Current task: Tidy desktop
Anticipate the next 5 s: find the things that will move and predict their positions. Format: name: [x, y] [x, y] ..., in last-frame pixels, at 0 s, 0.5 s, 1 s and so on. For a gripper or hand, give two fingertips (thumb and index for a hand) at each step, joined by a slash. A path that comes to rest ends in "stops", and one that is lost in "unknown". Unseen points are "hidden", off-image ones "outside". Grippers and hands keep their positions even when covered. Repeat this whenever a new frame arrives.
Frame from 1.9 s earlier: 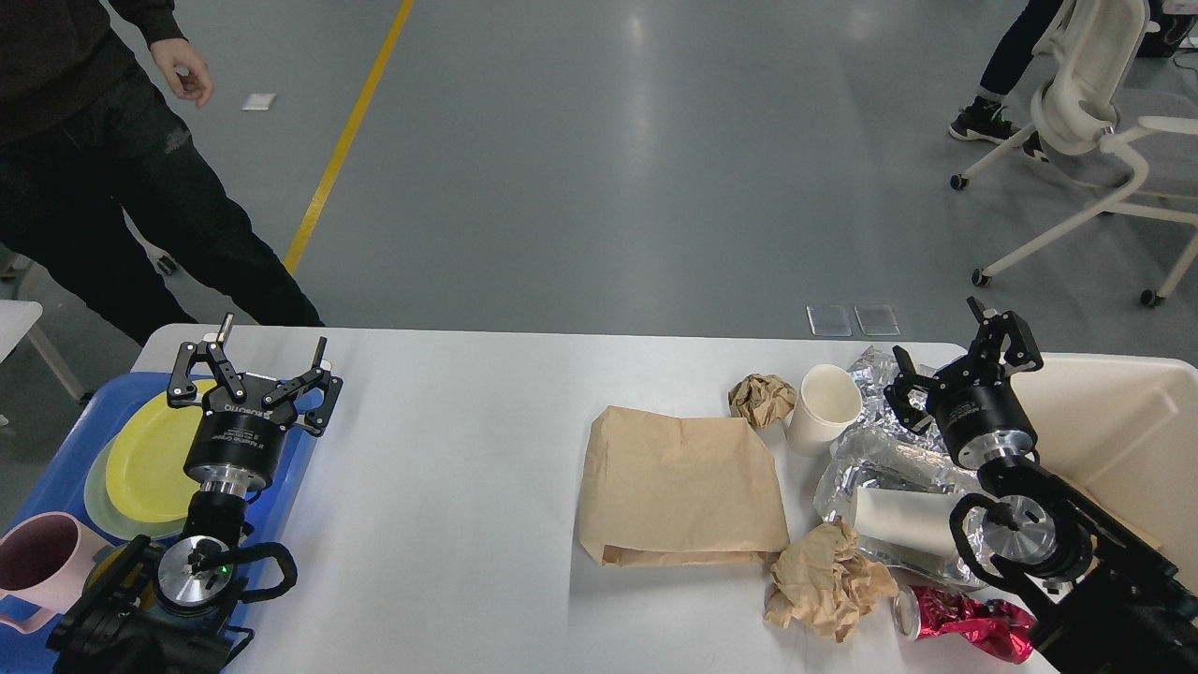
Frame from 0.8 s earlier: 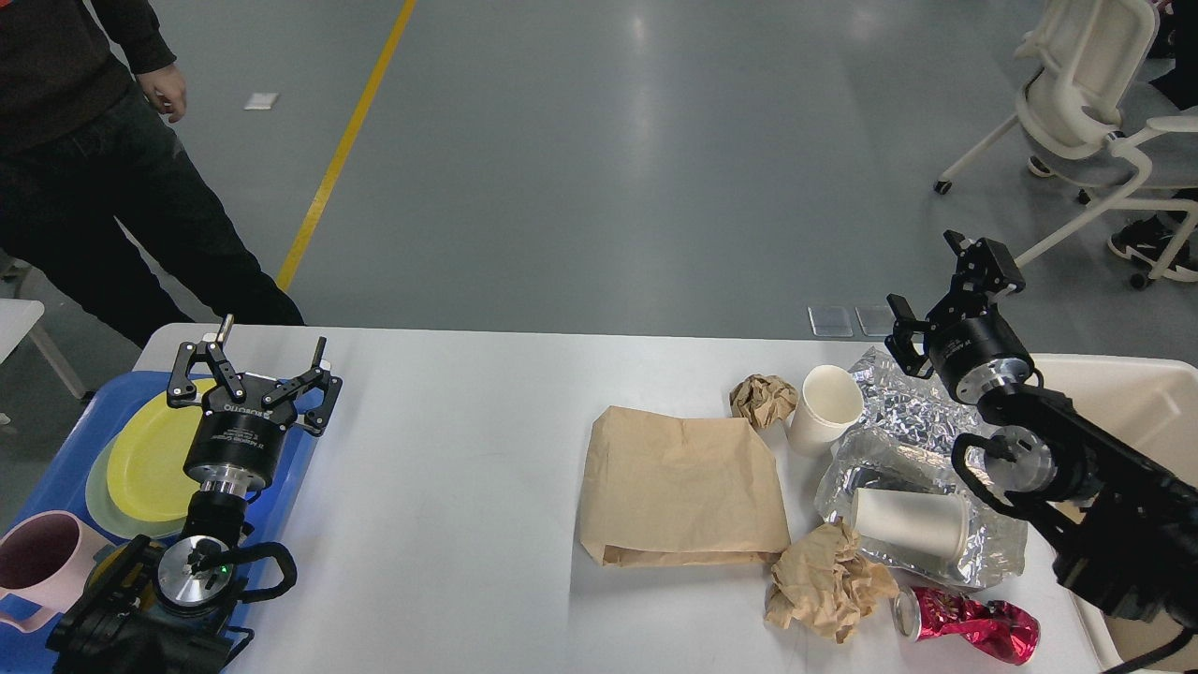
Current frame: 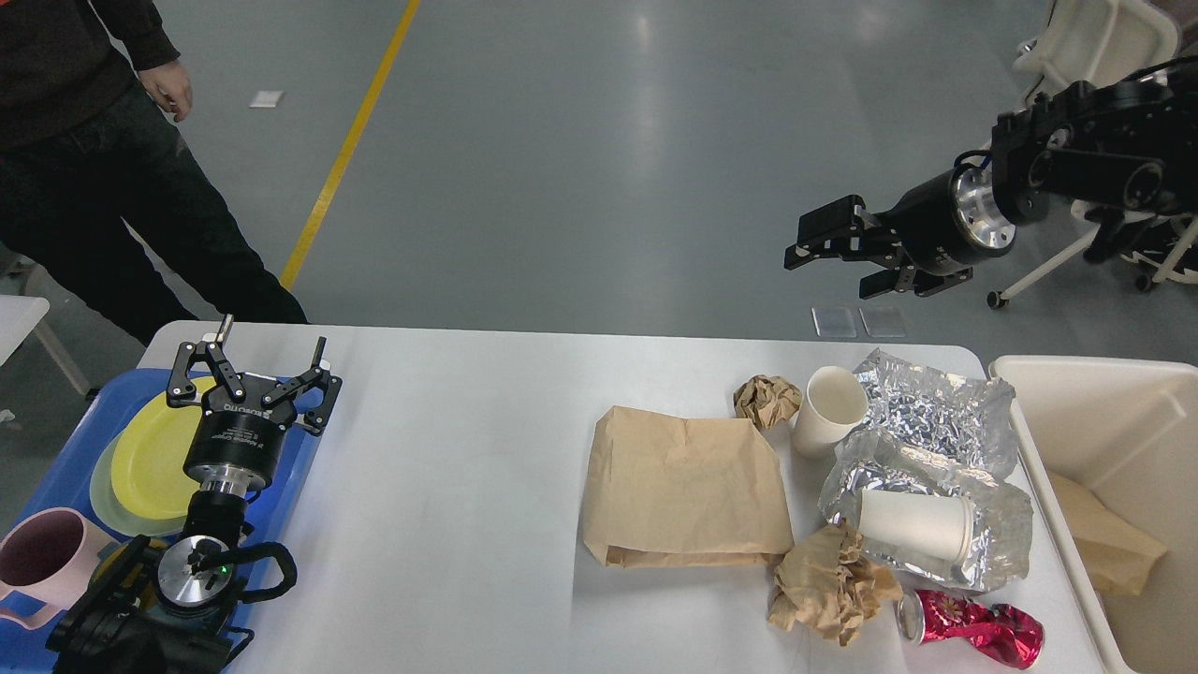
hand on the right: [168, 110]/[180, 120] [159, 114]/[170, 123] [157, 111]/[168, 121] [162, 113]/[175, 124] [160, 114]/[172, 125] [156, 114]/[167, 124] [156, 114]/[167, 124] [182, 110]/[192, 119] outside outside [294, 101]/[303, 101]
robot's right gripper: [784, 268]/[855, 292] [893, 380]/[1007, 379] [944, 390]/[1059, 398] [771, 384]/[854, 399] [627, 464]/[698, 473] [655, 483]/[723, 495] [723, 479]/[778, 486] [717, 484]/[772, 493] [740, 503]/[741, 504] [731, 508]/[731, 508] [718, 477]/[718, 477]

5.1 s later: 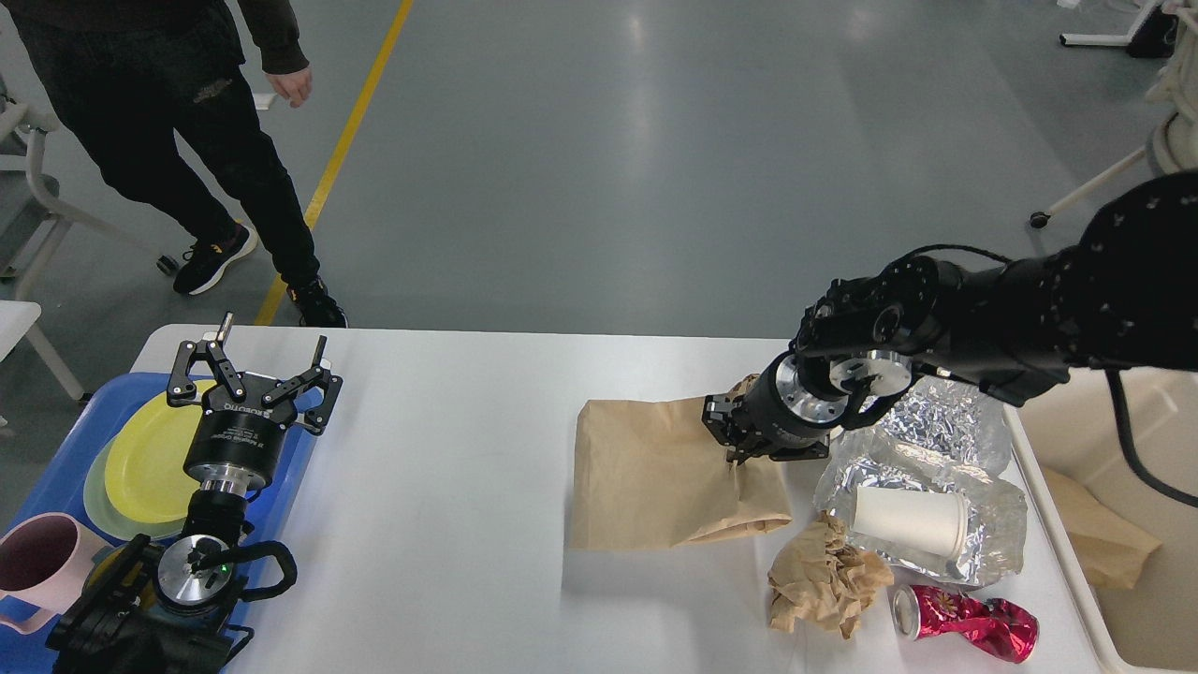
flat brown paper bag: [674, 472] [735, 435] [967, 320] [1060, 384] [1144, 452] [1137, 509] [1135, 555] [1134, 584] stops
hand on the right: [294, 101]/[303, 101] outside outside outside [260, 77]/[275, 89] [230, 67]/[241, 76] [184, 55]/[192, 63] [195, 62]/[202, 69] [262, 43]/[273, 51] outside outside
hand on the left: outside [159, 75]/[150, 90] [167, 53]/[159, 68] [89, 70]/[83, 84] [15, 86]/[11, 99] outside outside [62, 217]/[58, 236] [286, 136]/[285, 151] [402, 90]/[394, 105] [537, 70]/[528, 85]
robot's right gripper: [730, 460]/[730, 460] [840, 393]/[840, 393] [1031, 311]/[1031, 311] outside outside outside [1126, 558]/outside [1123, 542]/outside [1092, 451]/[1188, 490] [962, 409]/[1081, 424] [877, 400]/[994, 416]

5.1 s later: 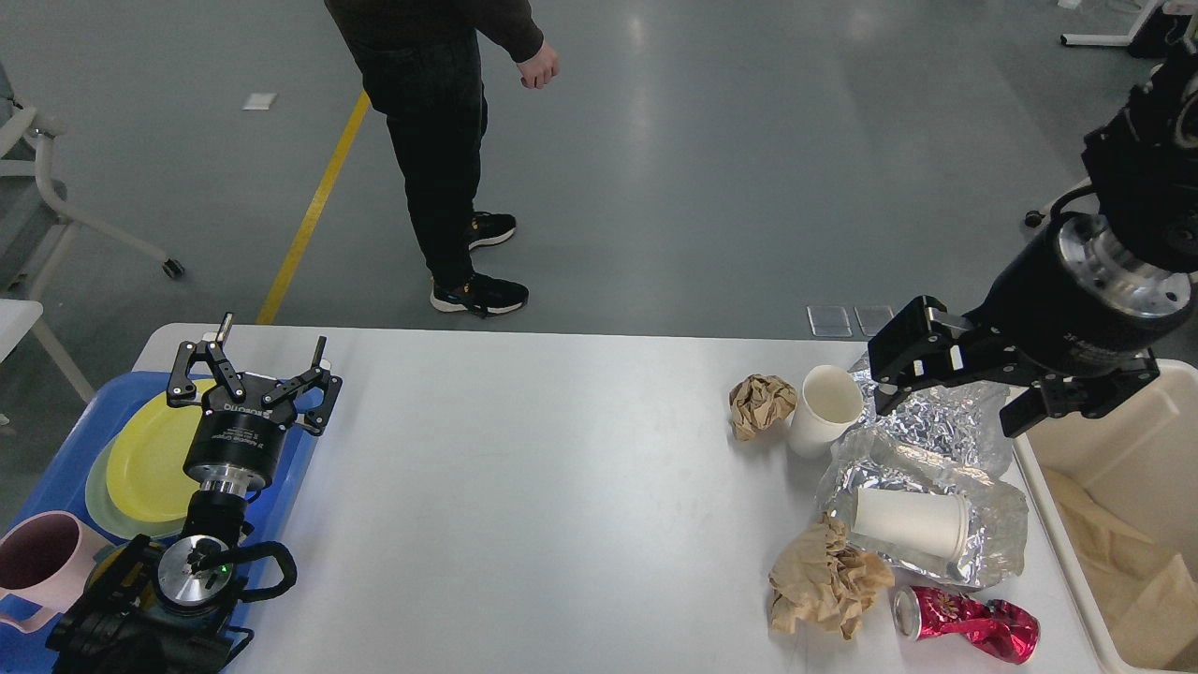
crushed red can: [968, 622] [968, 622] [968, 622] [968, 620] [971, 618] [1000, 623] [1009, 627] stops
hand on the left: [558, 67]/[548, 82] [556, 93]/[550, 107] [623, 60]/[617, 73] [769, 70]/[763, 85] [918, 75]/[910, 90] [898, 66]/[889, 79] [974, 84]/[960, 99] [1048, 103]/[1030, 122] [1068, 81]/[1047, 101] [1094, 66]/[1074, 85] [1114, 58]/[1095, 77]
robot's right gripper: [882, 409]/[997, 426] [927, 467]/[1023, 497] [930, 534]/[1006, 589] [889, 519]/[920, 598] [890, 549]/[902, 592] [933, 555]/[945, 598] [922, 500]/[954, 582] [962, 356]/[1061, 422] [973, 371]/[1106, 404] [945, 455]/[1017, 538] [872, 541]/[884, 626]

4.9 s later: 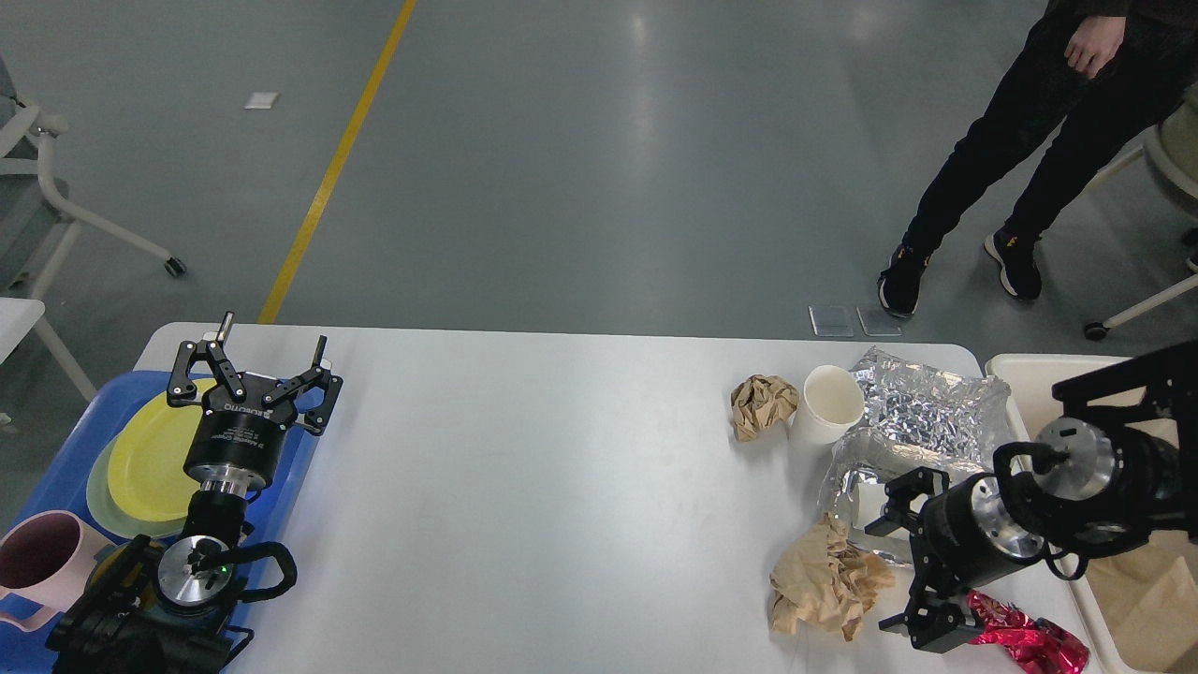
aluminium foil tray: [921, 504] [921, 504] [921, 504] [916, 507] [901, 506] [928, 487] [1001, 434] [1084, 433] [1179, 456] [1163, 498] [1147, 539]
white paper cup: [910, 513] [910, 513] [910, 513] [906, 521] [892, 526] [916, 498] [979, 435] [1068, 430] [1175, 444] hidden hidden
large crumpled brown paper: [827, 578] [827, 578] [827, 578] [824, 583] [816, 594] [810, 580] [801, 558] stops
hand on the left: [1114, 58]/[1095, 77] [1114, 58]/[1095, 77] [1110, 56]/[1090, 75] [1113, 56]/[1093, 75] [1111, 56]/[1090, 75] [1110, 55]/[1089, 73] [1111, 56]/[1090, 74] [1109, 55]/[1088, 73] [1081, 47]/[1060, 65] [1001, 47]/[984, 64] [921, 47]/[908, 62]
robot's right gripper: [867, 531]/[882, 617] [933, 534]/[935, 611] [914, 576]/[915, 598] [916, 579]/[917, 584] [902, 576]/[902, 576] [951, 556]/[951, 556] [1050, 484]/[1050, 484] [1137, 492]/[1137, 492] outside outside [1175, 619]/[1196, 642]

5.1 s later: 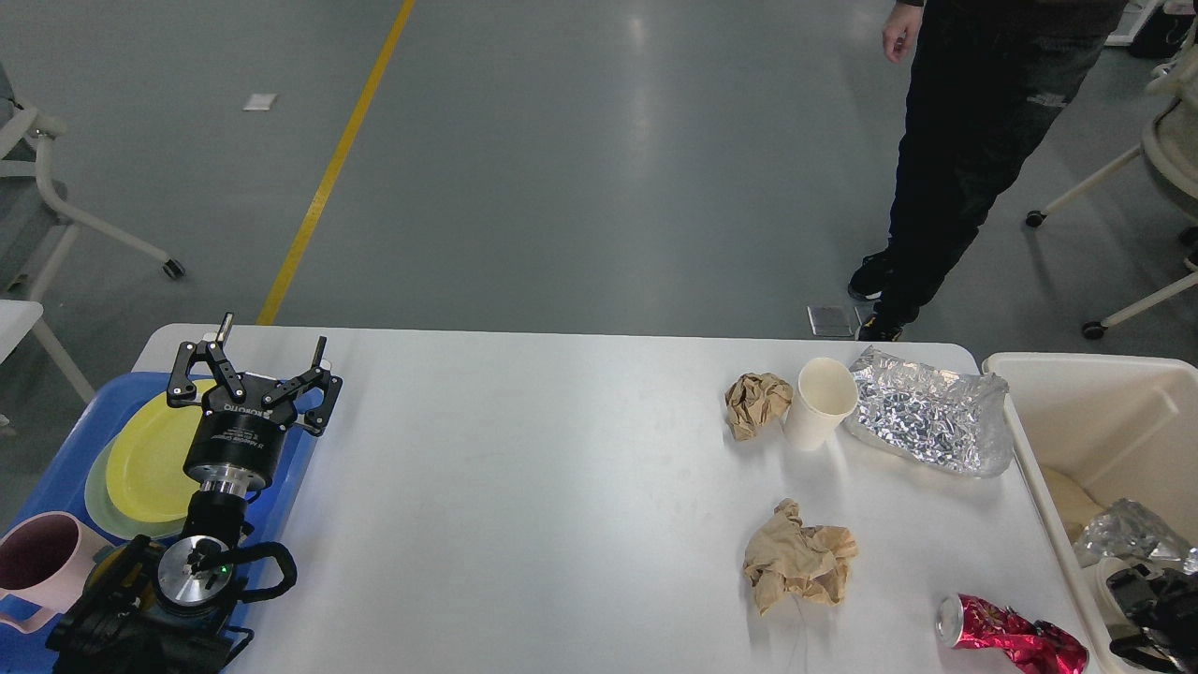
hand on the right: outside [1035, 147]/[1041, 162] [969, 180]/[976, 196] [831, 182]/[836, 195] [683, 199]/[691, 209] [386, 241]/[398, 254] [472, 242]/[483, 253] [400, 225]/[416, 234] [236, 223]/[256, 232] outside [48, 193]/[71, 202]
hand on the left: [906, 47]/[893, 62] [850, 58]/[837, 73] [786, 66]/[777, 80] [713, 69]/[698, 82] outside outside [301, 105]/[299, 118] outside outside outside outside
robot's right gripper: [1151, 597]/outside [1144, 534]/outside [1122, 363]/outside [940, 338]/[1050, 337] [924, 396]/[1030, 407] [945, 372]/[1056, 367] [947, 340]/[1031, 381] [886, 392]/[921, 458] [907, 431]/[927, 496] [920, 433]/[929, 481] [919, 464]/[921, 477]

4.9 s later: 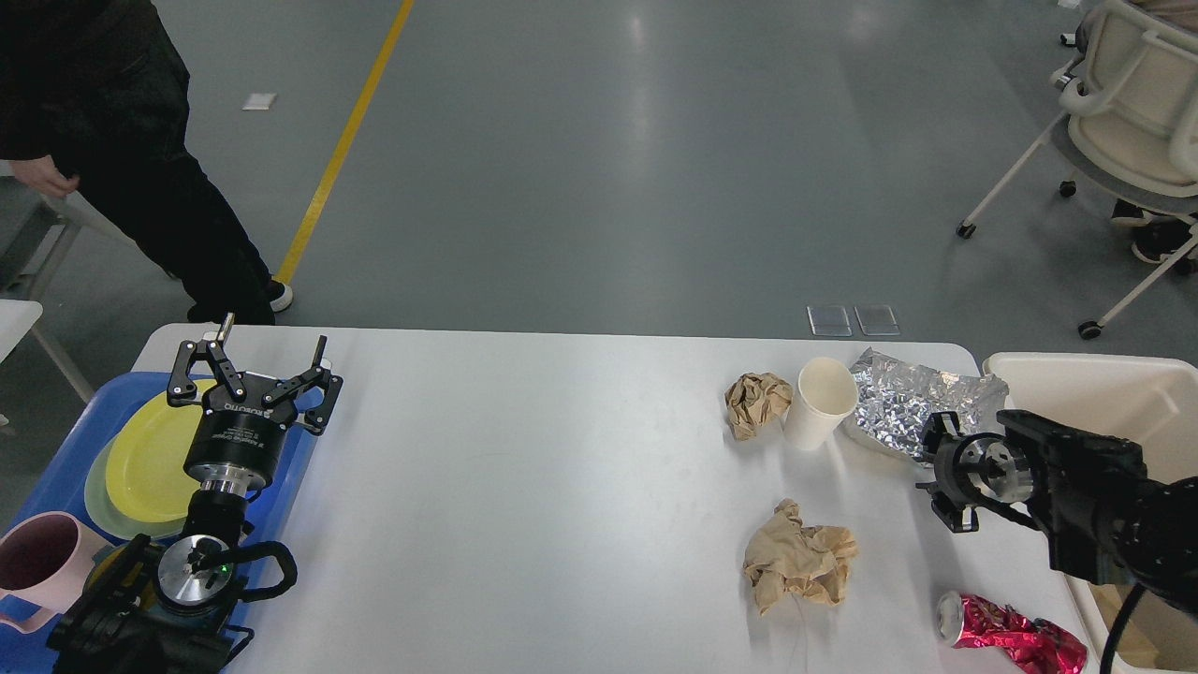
crinkled aluminium foil sheet: [927, 410] [936, 404] [952, 395] [1032, 328] [973, 394] [952, 348] [1061, 366] [1165, 473] [1144, 537] [1138, 533] [1142, 592]
hand on the right: [36, 189]/[58, 200] [99, 181]/[119, 191] [158, 164]/[177, 177] [138, 208]/[155, 221] outside outside outside outside outside outside outside
robot's right gripper: [919, 462]/[921, 477] [918, 473]/[918, 473] [970, 448]/[970, 448] [1080, 376]/[1080, 376] [1071, 419]/[1071, 419] [1046, 372]/[1046, 372] [1192, 385]/[1192, 385] outside [1195, 591]/[1195, 591] [1161, 536]/outside [1164, 506]/outside

